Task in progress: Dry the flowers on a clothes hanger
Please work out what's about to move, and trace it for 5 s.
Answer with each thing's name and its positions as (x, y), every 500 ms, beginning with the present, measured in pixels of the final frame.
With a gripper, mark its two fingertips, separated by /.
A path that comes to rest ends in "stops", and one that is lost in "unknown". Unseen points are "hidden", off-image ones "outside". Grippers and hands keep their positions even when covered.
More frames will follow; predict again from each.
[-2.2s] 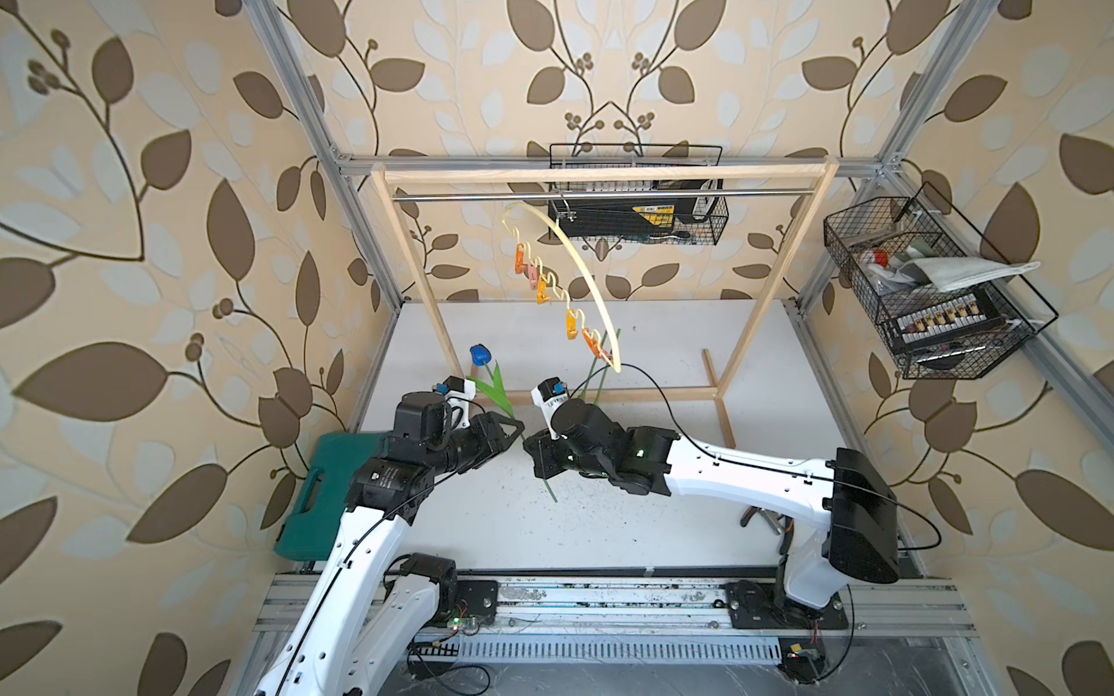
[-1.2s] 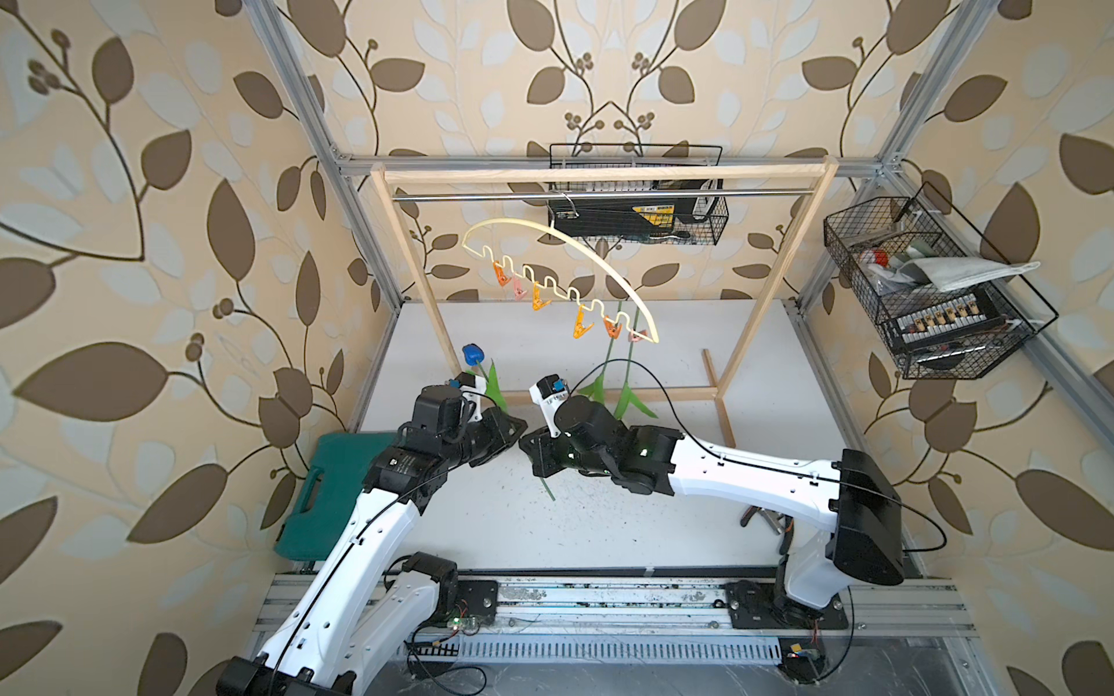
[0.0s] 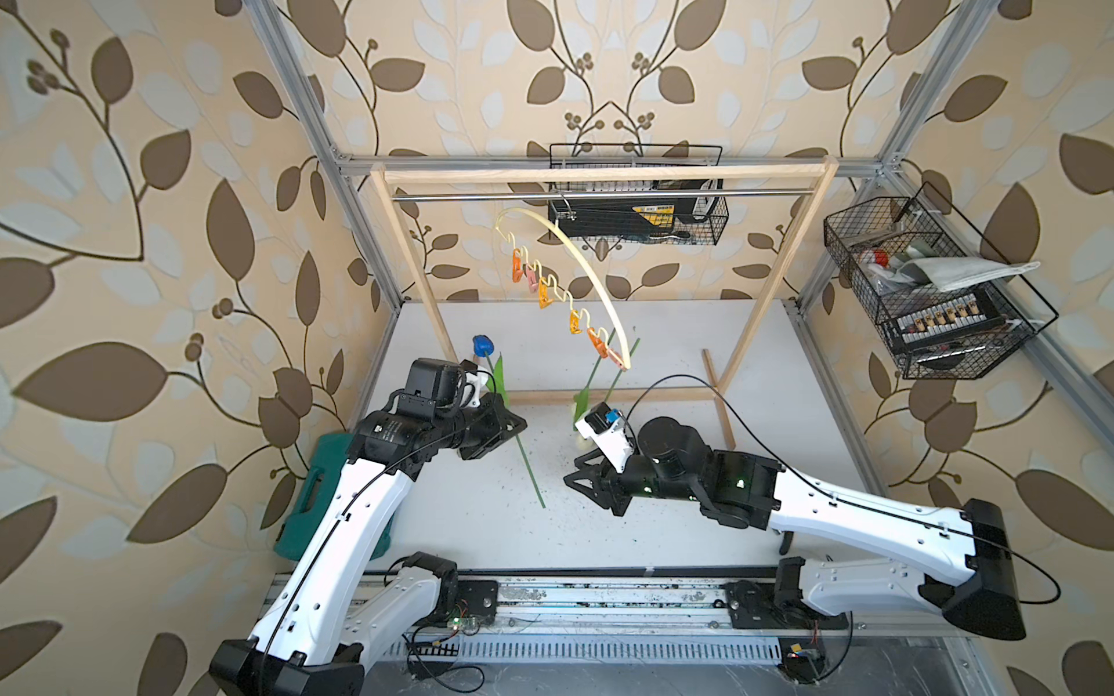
blue tulip: (505, 407) (518, 425) (531, 444) (533, 440) (533, 438) (533, 436) (533, 434) (532, 435) (531, 433) stops
robot's left gripper: (523, 426)/(525, 425) (542, 443)/(543, 441) (551, 451)/(551, 449) (552, 444)/(552, 442) (552, 444)/(552, 441) (552, 443)/(552, 441) (553, 440)/(553, 438) stops
robot's right gripper: (566, 480)/(576, 466) (579, 510)/(584, 488) (552, 504)/(557, 483) (536, 487)/(544, 465) (535, 475)/(542, 458) (531, 473)/(538, 457) (542, 465)/(550, 447) (534, 466)/(540, 452) (532, 467)/(541, 448) (532, 461)/(539, 448) (531, 449)/(536, 441)

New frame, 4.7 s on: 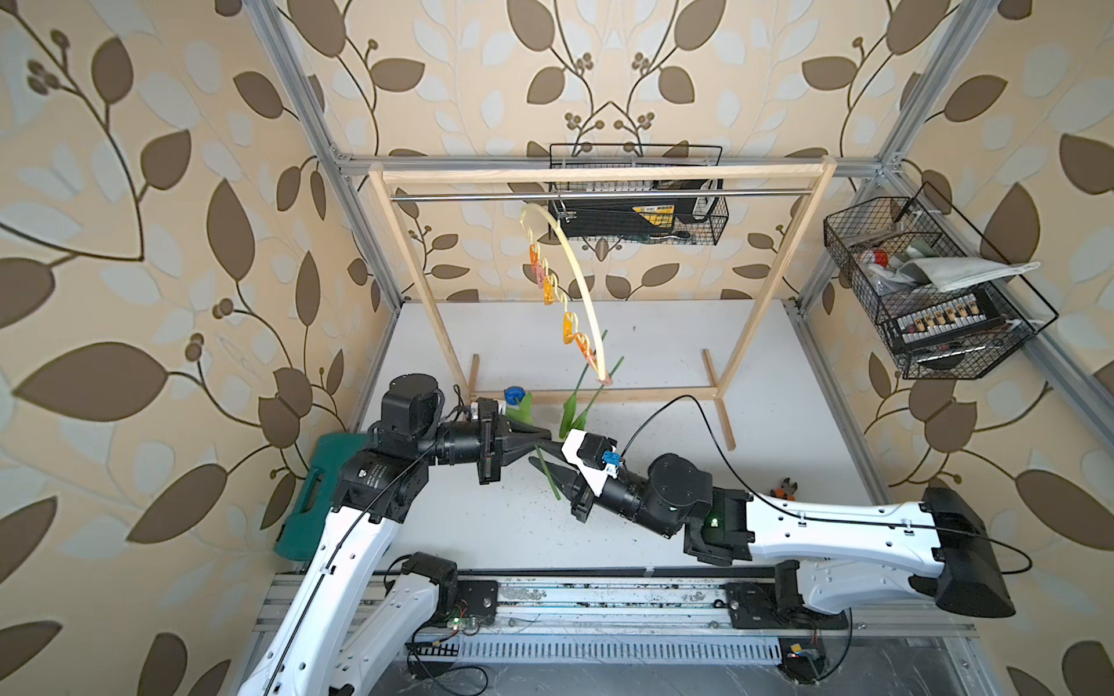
blue tulip: (529, 432) (526, 421) (527, 420) (526, 418) (525, 413) (525, 407) (541, 402) (580, 400) (599, 421) (593, 440) (586, 458)
robot's left gripper: (551, 437)/(551, 435) (549, 431)/(549, 428) (550, 428)/(550, 425) (549, 426)/(550, 424) (549, 422)/(549, 419) (547, 415)/(547, 413) (548, 427)/(548, 405) (545, 426)/(552, 387) (519, 426)/(538, 414) (577, 449)/(590, 450) (589, 452)/(599, 454)
robot's right gripper: (530, 458)/(538, 445) (534, 442)/(535, 440) (531, 445)/(537, 436) (530, 445)/(537, 434) (530, 439)/(536, 430) (532, 426)/(536, 422) (534, 420)/(536, 419) (592, 395)/(593, 394) (633, 442)/(634, 441) (608, 452)/(609, 452) (602, 435)/(603, 434)

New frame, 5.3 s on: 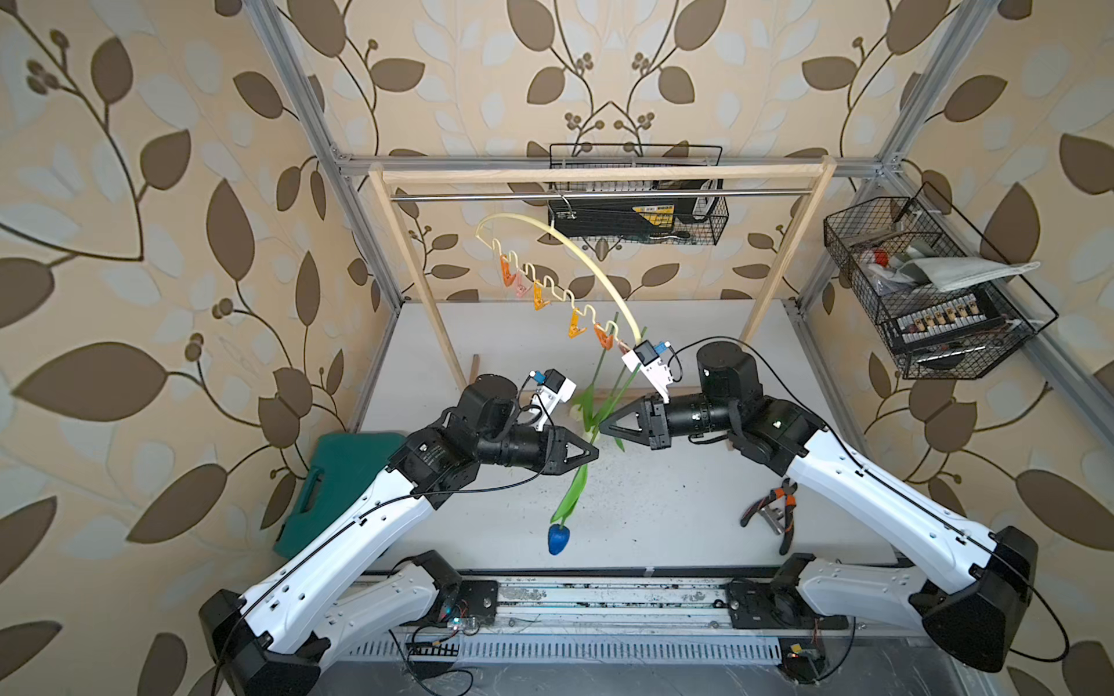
robot's left gripper: (592, 452)/(597, 452) (583, 445)/(585, 446) (585, 437)/(586, 437) (586, 436)/(587, 436) (539, 429)/(575, 426) (545, 373)/(583, 383) (548, 335)/(584, 350) (553, 326)/(587, 343) (558, 321)/(592, 339) (559, 312)/(593, 329) (561, 305)/(595, 322)
robot's right gripper: (600, 427)/(601, 426) (595, 423)/(599, 420) (587, 417)/(590, 413) (573, 416)/(575, 415) (578, 417)/(579, 416) (586, 428)/(587, 427) (584, 434)/(584, 434) (581, 438)/(582, 437) stops

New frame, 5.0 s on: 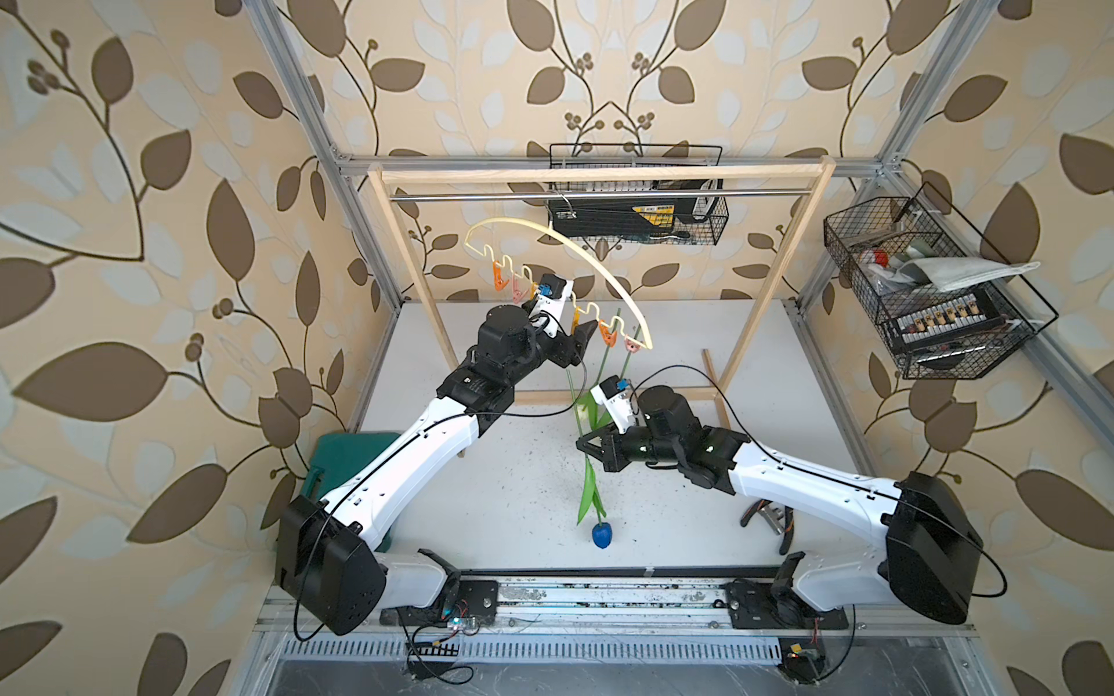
blue tulip: (590, 466) (589, 465) (588, 465) (586, 458) (581, 443) (580, 436) (580, 437) (580, 438) (578, 437) (572, 429) (564, 419)
robot's right gripper: (578, 444)/(579, 443) (577, 442)/(578, 442) (577, 442)/(578, 441) (576, 440)/(577, 439) (574, 416)/(575, 416) (573, 412)/(573, 412) (571, 413)/(572, 413) (570, 416)/(571, 415) (570, 415)/(571, 415) (569, 399)/(570, 399) (564, 384)/(564, 384)

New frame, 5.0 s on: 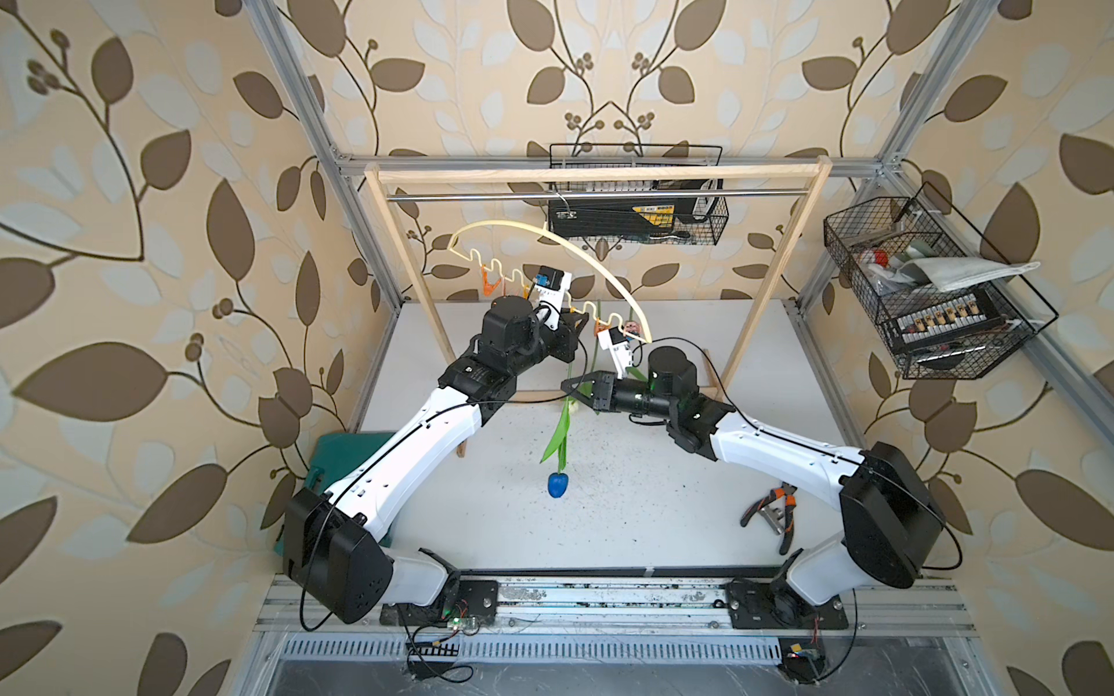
blue tulip: (564, 419) (562, 416) (561, 413) (563, 413) (564, 414) (563, 412) (562, 408) (565, 402) (578, 377) (586, 389) (596, 381)
yellow clothes hanger with clips: (554, 280) (554, 280) (554, 280) (554, 280) (554, 280) (552, 280) (554, 279) (557, 276) (561, 278) (579, 285) (584, 281)
robot's left gripper: (579, 314)/(587, 317) (580, 313)/(587, 316) (580, 313)/(587, 316) (580, 313)/(587, 316) (579, 313)/(587, 316) (579, 313)/(587, 315) (570, 314)/(595, 323) (555, 317)/(598, 329) (553, 321)/(596, 333) (540, 324)/(585, 334) (537, 325)/(582, 332)
robot's right gripper: (564, 384)/(564, 384) (564, 379)/(564, 379) (561, 378)/(561, 378) (561, 379)/(561, 379) (561, 382)/(562, 382) (560, 376)/(561, 376) (560, 375)/(561, 375) (558, 370)/(564, 369) (559, 388)/(582, 383) (585, 428)/(602, 410) (580, 412)/(582, 400)

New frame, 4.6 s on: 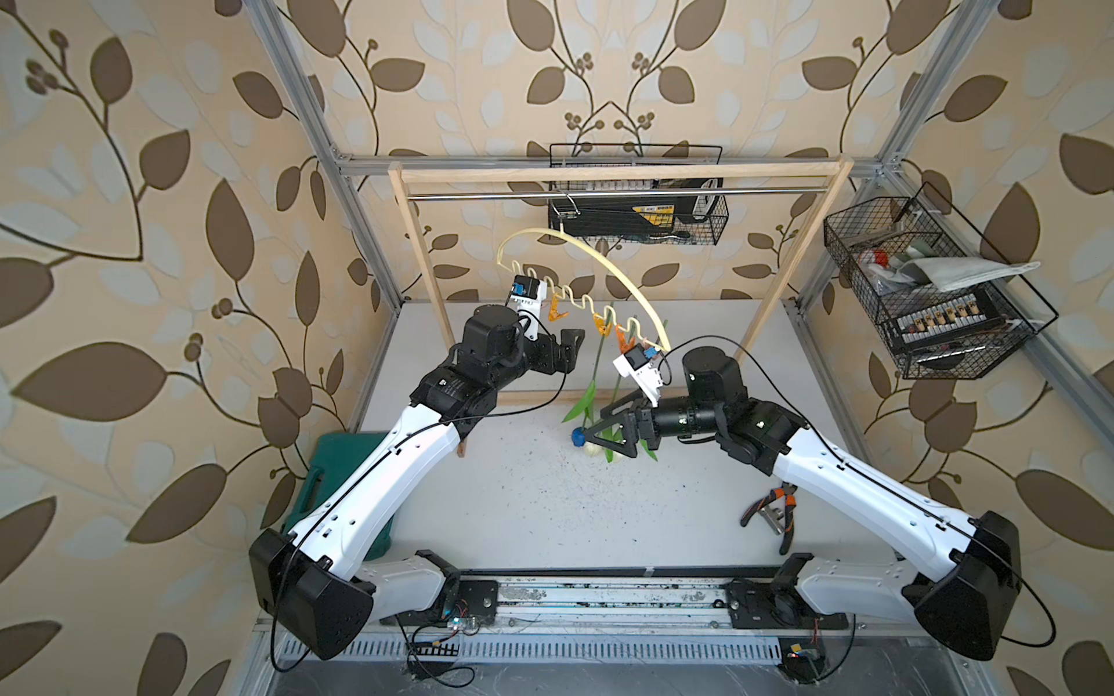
blue tulip: (587, 393) (598, 379) (609, 364) (606, 359) (588, 362) (575, 360) (568, 367) (578, 368) (569, 370) stops
yellow clothes hanger with clips: (583, 287) (584, 280) (586, 272) (590, 268) (582, 271) (563, 275) (563, 276) (567, 278) stops
robot's left gripper: (537, 325)/(582, 334) (538, 325)/(583, 333) (541, 324)/(586, 333) (544, 316)/(589, 324) (542, 307)/(587, 315) (548, 310)/(593, 317) (556, 312)/(599, 319) (555, 317)/(598, 324) (521, 338)/(568, 347) (449, 386)/(497, 388) (430, 407)/(475, 404)
robot's right gripper: (587, 435)/(601, 416) (577, 398)/(575, 393) (597, 362)/(592, 372) (614, 374)/(612, 380) (622, 388)/(620, 392) (590, 422)/(599, 419) (582, 430)/(602, 423) (599, 455)/(619, 430) (630, 463)/(651, 434) (696, 407)/(743, 394) (730, 406)/(775, 407)

